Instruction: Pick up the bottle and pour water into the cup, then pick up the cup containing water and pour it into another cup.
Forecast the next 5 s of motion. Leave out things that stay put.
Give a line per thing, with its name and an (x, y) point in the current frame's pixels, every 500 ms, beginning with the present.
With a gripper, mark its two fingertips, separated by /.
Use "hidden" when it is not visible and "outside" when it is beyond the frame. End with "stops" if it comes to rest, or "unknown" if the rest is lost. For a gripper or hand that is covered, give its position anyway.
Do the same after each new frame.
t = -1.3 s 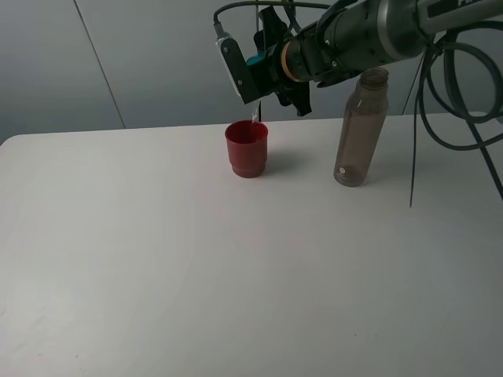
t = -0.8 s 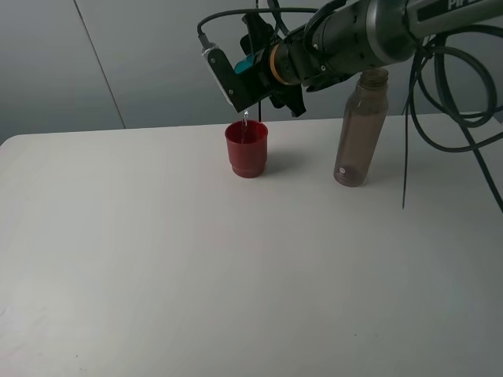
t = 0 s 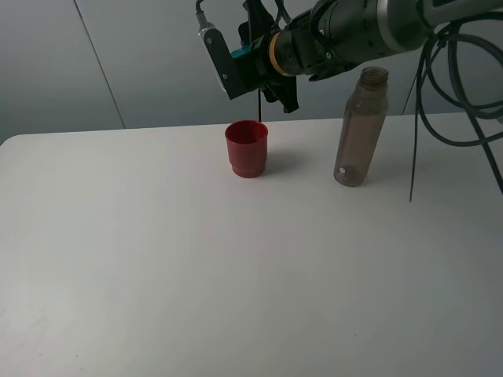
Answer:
teal translucent cup: (255, 65) (238, 69) (270, 109) (286, 142) (291, 167) (294, 183) stops
black robot gripper: (266, 90)/(244, 34) (228, 94)/(249, 59) (250, 127)/(287, 104) (262, 157)/(301, 133) (264, 183)/(304, 153) (266, 183)/(306, 149) (299, 155)/(312, 142) (362, 185)/(362, 176) outside outside outside

